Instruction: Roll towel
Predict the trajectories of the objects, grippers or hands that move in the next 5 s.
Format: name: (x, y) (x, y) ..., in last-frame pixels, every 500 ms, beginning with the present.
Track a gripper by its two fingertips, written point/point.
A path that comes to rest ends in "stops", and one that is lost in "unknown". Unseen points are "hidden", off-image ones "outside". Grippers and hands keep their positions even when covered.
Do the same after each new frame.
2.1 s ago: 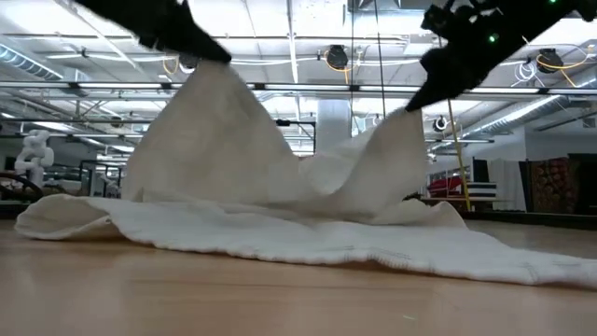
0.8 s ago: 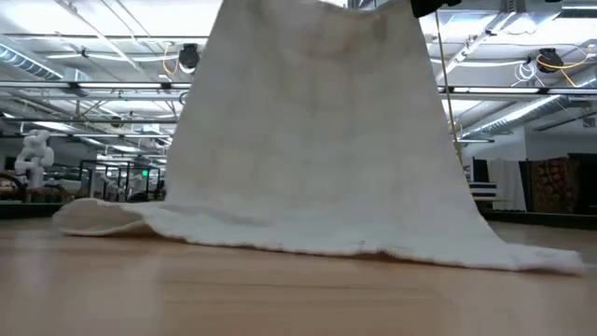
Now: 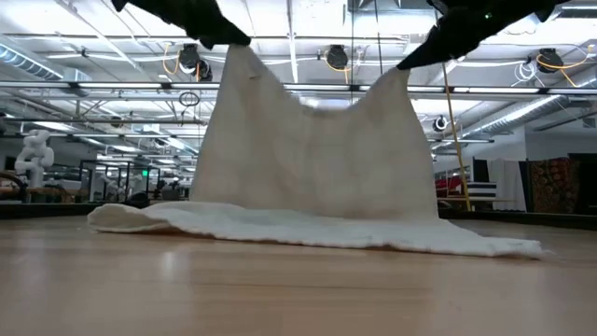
white towel: (313, 182) (314, 184) (316, 196) (317, 203) (318, 204) (308, 201) (287, 199) (280, 203) (282, 207) (278, 206) (297, 203)
robot's left gripper: (248, 39)/(248, 39) (237, 69)/(238, 69) (184, 142)/(184, 132) (135, 177)/(133, 169) (113, 213)/(107, 213) (134, 201)/(134, 202) (110, 116)/(107, 115) (124, 160)/(91, 164) (111, 182)/(85, 192) (93, 167)/(91, 168) (155, 115)/(148, 115)
robot's right gripper: (397, 65)/(397, 65) (384, 66)/(384, 66) (378, 100)/(378, 100) (379, 103)/(379, 103) (382, 108)/(382, 108) (382, 109)/(382, 109) (385, 113)/(385, 113) (390, 119)/(390, 119) (394, 124)/(394, 124) stops

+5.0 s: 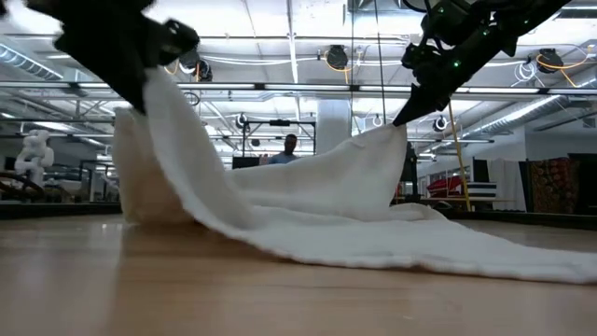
white towel: (297, 203) (287, 210) (279, 211) (270, 212) (261, 214) (274, 221) (287, 228) (297, 233) (297, 233) (300, 230) (304, 227)
robot's left gripper: (155, 115)/(148, 115) (123, 158)/(85, 166) (77, 184)/(36, 185) (133, 214)/(116, 222) (19, 224)/(18, 224) (44, 157)/(27, 151) outside (31, 159)/(24, 158) (183, 138)/(183, 140) (229, 127)/(230, 126) (216, 156)/(217, 156)
robot's right gripper: (393, 123)/(393, 123) (396, 125)/(396, 125) (397, 126)/(397, 126) (397, 127)/(397, 127) (398, 127)/(398, 127) (401, 130)/(401, 130) (401, 130)/(401, 130) (400, 129)/(400, 129) (395, 124)/(395, 124) (396, 88)/(396, 88) (438, 88)/(438, 88)

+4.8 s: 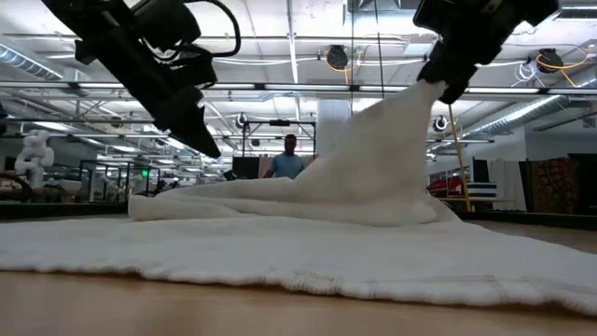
robot's left gripper: (215, 152)/(218, 153) (207, 183)/(206, 187) (207, 174)/(207, 174) (194, 136)/(186, 127) (154, 174)/(163, 174) (163, 190)/(165, 188) (128, 162)/(126, 161) (151, 166)/(115, 169) (121, 195)/(69, 222) (128, 188)/(84, 215) (130, 197)/(89, 223)
robot's right gripper: (426, 81)/(426, 81) (450, 82)/(450, 82) (485, 110)/(485, 110) (538, 151)/(538, 151) (528, 151)/(528, 151) (521, 151)/(521, 151) (508, 151)/(508, 151) (506, 150)/(506, 150) (493, 142)/(493, 142) stops

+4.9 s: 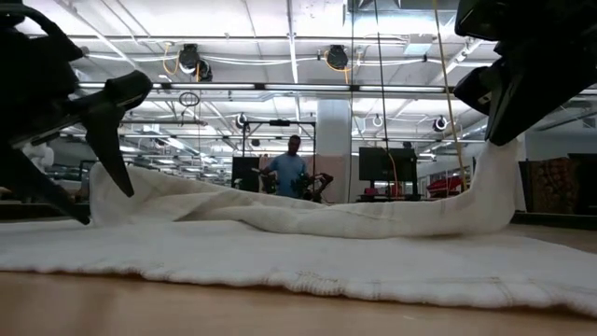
white towel: (300, 238) (300, 230) (299, 222) (299, 217) (300, 222) (302, 228) (302, 233) stops
robot's left gripper: (130, 195)/(89, 221) (131, 213)/(106, 229) (152, 171)/(152, 171) (185, 39)/(185, 40) (186, 41)/(186, 41) (130, 138)/(130, 137) (132, 163)/(131, 163) (154, 165)/(152, 168) (171, 164)/(171, 167) (167, 172)/(165, 174) (140, 186)/(140, 191)
robot's right gripper: (493, 142)/(493, 142) (487, 142)/(487, 142) (517, 157)/(517, 157) (427, 77)/(427, 77) (425, 62)/(425, 62) (443, 88)/(443, 88) (443, 111)/(443, 111) (436, 102)/(436, 102) stops

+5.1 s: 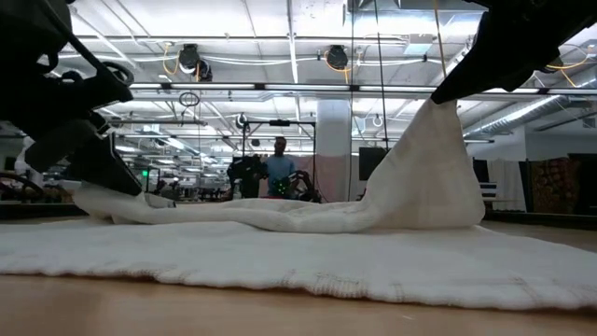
white towel: (302, 235) (302, 235) (302, 225) (302, 198) (304, 182) (301, 180) (297, 178) (292, 175) (293, 180) stops
robot's left gripper: (139, 186)/(138, 190) (142, 183)/(141, 186) (145, 181)/(145, 181) (215, 24)/(216, 24) (222, 2)/(222, 2) (230, 47)/(230, 47) (208, 49)/(208, 49) (209, 34)/(209, 34) (200, 61)/(200, 61) (169, 82)/(169, 82) (178, 82)/(178, 82)
robot's right gripper: (434, 100)/(434, 100) (434, 100)/(434, 100) (433, 99)/(433, 99) (410, 30)/(410, 30) (431, 8)/(431, 8) (394, 43)/(394, 43) (385, 49)/(385, 49) (387, 62)/(387, 62) (406, 79)/(406, 79) (433, 111)/(433, 111) (433, 86)/(433, 86)

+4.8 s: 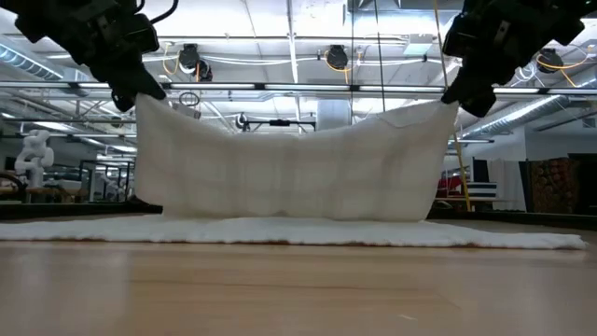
white towel: (293, 187) (298, 178) (300, 172) (302, 167) (302, 172) (303, 178) (305, 176) (309, 175) (314, 174) (318, 176) (318, 194)
robot's left gripper: (163, 96)/(163, 96) (179, 80)/(179, 80) (175, 79)/(175, 79) (160, 73)/(160, 73) (154, 86)/(154, 86) (152, 86)/(151, 86) (133, 84)/(133, 84) (144, 63)/(144, 63) (140, 36)/(140, 36) (137, 64)/(137, 64) (125, 119)/(125, 119)
robot's right gripper: (440, 100)/(440, 100) (446, 69)/(446, 69) (460, 72)/(460, 72) (474, 79)/(474, 79) (480, 85)/(480, 85) (493, 98)/(493, 98) (506, 95)/(506, 95) (492, 66)/(492, 66) (518, 21)/(518, 21) (559, 64)/(559, 64) (589, 142)/(589, 142)

